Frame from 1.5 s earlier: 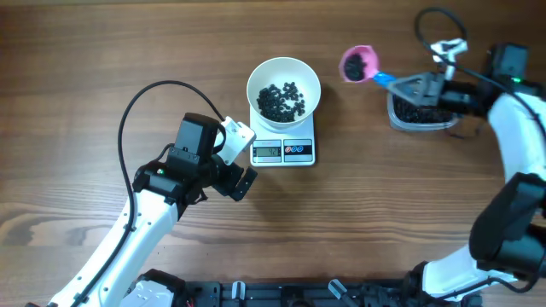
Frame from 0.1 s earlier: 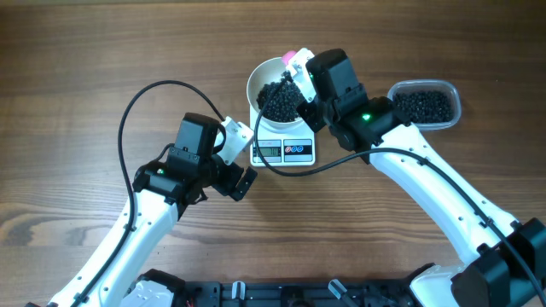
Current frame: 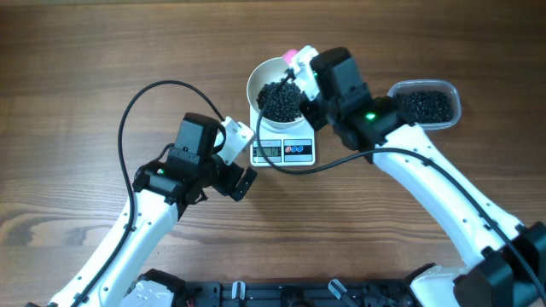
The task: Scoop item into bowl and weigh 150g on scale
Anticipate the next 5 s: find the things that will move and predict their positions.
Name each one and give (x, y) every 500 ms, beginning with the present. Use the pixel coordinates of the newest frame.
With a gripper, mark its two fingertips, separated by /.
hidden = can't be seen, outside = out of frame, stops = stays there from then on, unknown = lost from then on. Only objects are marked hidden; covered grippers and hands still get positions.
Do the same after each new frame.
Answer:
pink scoop with blue handle: (298, 67) (351, 81) (403, 96) (437, 104) (443, 106) (431, 105) (434, 104) (432, 89) (356, 64) (303, 64) (296, 71)
robot's right gripper: (312, 89)/(314, 87) (452, 87)/(455, 87) (450, 109)/(452, 110) (447, 106)/(449, 106) (447, 113)/(450, 113) (416, 120)/(418, 121) (437, 114)/(439, 115) (449, 105)/(450, 106) (373, 64)/(374, 64) (309, 89)/(310, 89) (305, 91)/(307, 90)

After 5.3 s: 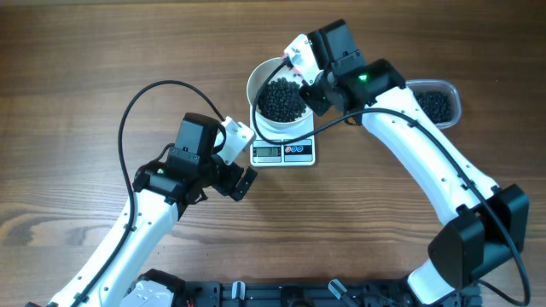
pink scoop with blue handle: (299, 70) (395, 49) (441, 85) (440, 104) (427, 107) (423, 104) (441, 95) (369, 69) (295, 80) (293, 79) (300, 68)
robot's right gripper: (311, 84)/(313, 82) (380, 55)/(383, 54) (450, 103)/(453, 103) (445, 110)/(447, 110) (418, 115)/(420, 115) (429, 111)/(431, 111) (454, 105)/(455, 106) (388, 82)/(389, 82) (312, 91)/(314, 91) (303, 94)/(305, 92) (302, 84)/(304, 82)

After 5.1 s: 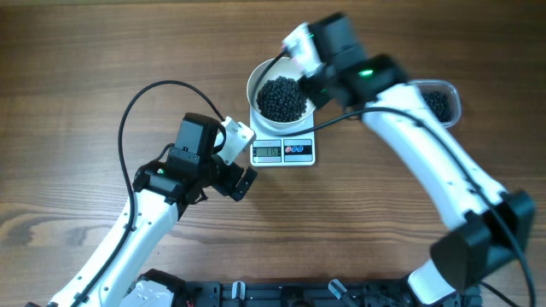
pink scoop with blue handle: (302, 66) (344, 79) (386, 92) (418, 104) (431, 104) (428, 91) (376, 78) (322, 80) (297, 83) (298, 73) (298, 73)
robot's right gripper: (317, 72)/(319, 71) (442, 91)/(444, 91) (429, 109)/(431, 109) (412, 114)/(414, 114) (435, 111)/(437, 112) (454, 107)/(455, 108) (391, 89)/(391, 90) (326, 90)/(327, 90) (312, 94)/(313, 94) (311, 84)/(313, 83) (309, 86)/(311, 85)

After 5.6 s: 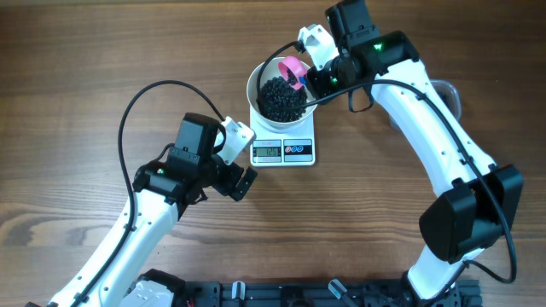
pink scoop with blue handle: (297, 74) (295, 74) (292, 74) (321, 50) (434, 73) (452, 91) (442, 105) (431, 108) (434, 109) (420, 102) (391, 93)
robot's right gripper: (310, 85)/(311, 84) (311, 81)/(312, 79) (304, 86)/(306, 84) (313, 73)/(314, 71) (465, 85)/(467, 86) (449, 102)/(452, 102) (438, 114)/(440, 113) (425, 116)/(427, 116) (441, 115)/(443, 116) (445, 110)/(447, 111) (435, 103)/(436, 104)

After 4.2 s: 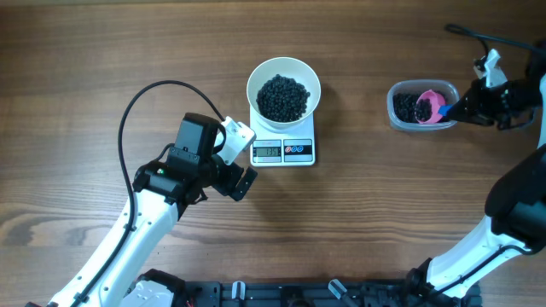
pink scoop with blue handle: (437, 108) (408, 98) (380, 89) (339, 84) (301, 80) (303, 85) (302, 81) (301, 78) (301, 75) stops
robot's right gripper: (449, 114)/(450, 115) (441, 109)/(442, 110) (425, 98)/(426, 98) (361, 91)/(362, 91) (321, 89)/(323, 89) (320, 89)/(321, 89) (315, 91)/(316, 91) (312, 90)/(313, 89) (316, 82)/(318, 81) stops

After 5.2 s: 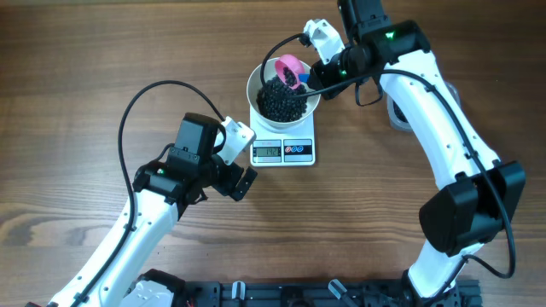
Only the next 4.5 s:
pink scoop with blue handle: (296, 73) (305, 66) (305, 66) (303, 67) (302, 68) (302, 68) (301, 68) (302, 67) stops
robot's right gripper: (310, 83)/(312, 82) (321, 76)/(322, 75) (321, 76)/(322, 76) (319, 79)/(321, 78) (317, 78)/(318, 77) (317, 78)/(318, 77) (317, 78)/(318, 77) (315, 80)/(317, 78) (317, 78)/(318, 76) (324, 72)/(325, 71)

